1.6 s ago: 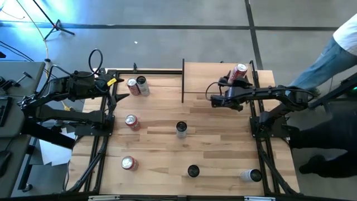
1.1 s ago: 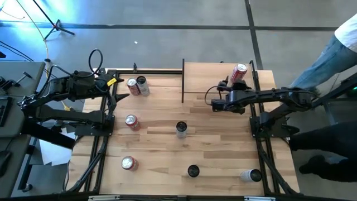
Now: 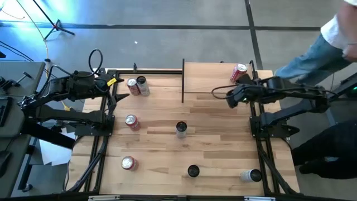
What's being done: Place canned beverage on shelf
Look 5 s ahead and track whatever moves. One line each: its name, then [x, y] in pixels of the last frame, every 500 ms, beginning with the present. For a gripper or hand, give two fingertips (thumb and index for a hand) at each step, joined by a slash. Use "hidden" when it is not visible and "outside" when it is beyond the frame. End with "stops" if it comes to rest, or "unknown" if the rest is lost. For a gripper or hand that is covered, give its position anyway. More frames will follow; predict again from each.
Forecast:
upper right hand: [344, 55]/[347, 61] [328, 57]/[331, 63] [312, 59]/[314, 65] [307, 60]/[308, 66] [308, 61]/[309, 66] [308, 61]/[310, 66] [309, 57]/[309, 62] [304, 43]/[305, 49] [305, 27]/[306, 33] [307, 23]/[307, 29] [308, 25]/[308, 30]
robot's right gripper: [227, 95]/[240, 87] [231, 94]/[242, 87] [229, 83]/[238, 73] [239, 68]/[251, 57] [244, 65]/[256, 56] [233, 52]/[248, 49] [234, 64]/[249, 68] [229, 67]/[241, 75] [234, 64]/[249, 65] [254, 54]/[272, 53] [264, 36]/[284, 40]

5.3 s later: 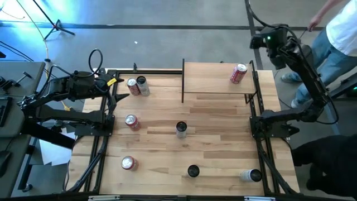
upper right hand: [308, 26]/[309, 31] [308, 26]/[308, 32] [307, 27]/[307, 33] [307, 25]/[308, 31] [306, 26]/[307, 32] [306, 26]/[307, 32] [306, 26]/[307, 32] [307, 26]/[308, 32] [305, 27]/[307, 32] [303, 37]/[305, 43] [302, 51]/[305, 56]
robot's right gripper: [261, 36]/[280, 37] [243, 64]/[258, 66] [237, 70]/[251, 70] [234, 72]/[247, 75] [232, 74]/[245, 76] [232, 76]/[244, 76] [232, 75]/[244, 74] [228, 74]/[241, 74] [229, 69]/[243, 73] [232, 68]/[246, 74] [232, 68]/[246, 73]

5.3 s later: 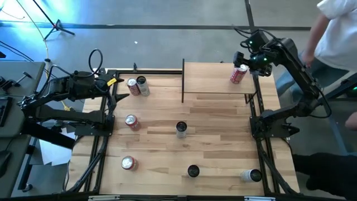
upper right hand: [302, 62]/[306, 68] [306, 69]/[310, 74] [310, 75]/[314, 81] [313, 79]/[318, 85] [316, 78]/[321, 85] [317, 77]/[323, 84] [315, 74]/[320, 80] stops
robot's right gripper: [234, 67]/[249, 73] [234, 70]/[249, 76] [232, 68]/[246, 73] [233, 69]/[246, 72] [235, 71]/[246, 73] [235, 73]/[246, 71] [235, 75]/[245, 72] [236, 76]/[244, 71] stops

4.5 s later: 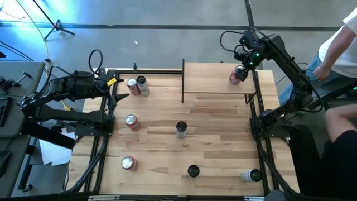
robot's right gripper: [236, 77]/[242, 70] [236, 78]/[242, 70] [236, 78]/[241, 70] [234, 79]/[240, 72] [234, 80]/[241, 74] [234, 81]/[242, 73] [233, 80]/[244, 75] [229, 84]/[244, 82] [223, 96]/[239, 98] [225, 95]/[239, 98] [222, 96]/[235, 100]

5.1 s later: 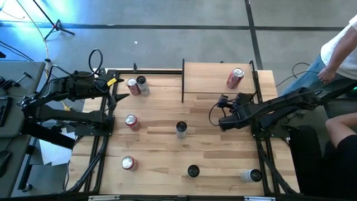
red soda can: [235, 78] [235, 78] [235, 78] [235, 78] [235, 78] [235, 78] [235, 78] [238, 77] [241, 75] [243, 74] [244, 73]
upper right hand: [318, 78]/[324, 84] [319, 78]/[324, 84] [319, 80]/[325, 85] [306, 84]/[310, 89] outside outside outside outside outside outside outside
robot's right gripper: [222, 95]/[235, 99] [223, 89]/[238, 91] [226, 79]/[241, 82] [228, 73]/[242, 77] [229, 73]/[243, 77] [229, 74]/[242, 77] [231, 73]/[242, 77] [231, 74]/[242, 77] [236, 73]/[247, 76] [242, 67]/[253, 71] [243, 64]/[253, 68]

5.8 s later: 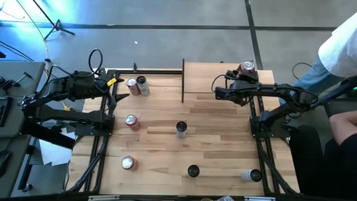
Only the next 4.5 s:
red soda can: [244, 71] [245, 70] [246, 69] [242, 65] [242, 64] [241, 65] stops
lower right hand: outside outside outside outside [356, 116]/[356, 110] outside [354, 108]/[356, 102] [350, 106]/[352, 102] [340, 128]/[335, 123] outside
gloved hand on the left: outside [234, 200]/[243, 199] [237, 200]/[246, 197] [240, 199]/[250, 196] [240, 199]/[249, 196] [239, 200]/[249, 197] [240, 200]/[250, 199] [241, 200]/[251, 199] [240, 200]/[250, 199] [237, 200]/[245, 199]
robot's right gripper: [241, 66]/[252, 70] [243, 64]/[253, 69] [243, 62]/[253, 68] [239, 59]/[250, 64] [238, 58]/[249, 64] [238, 60]/[248, 65] [239, 63]/[250, 68] [239, 63]/[250, 68] [238, 64]/[249, 69] [235, 64]/[249, 70]

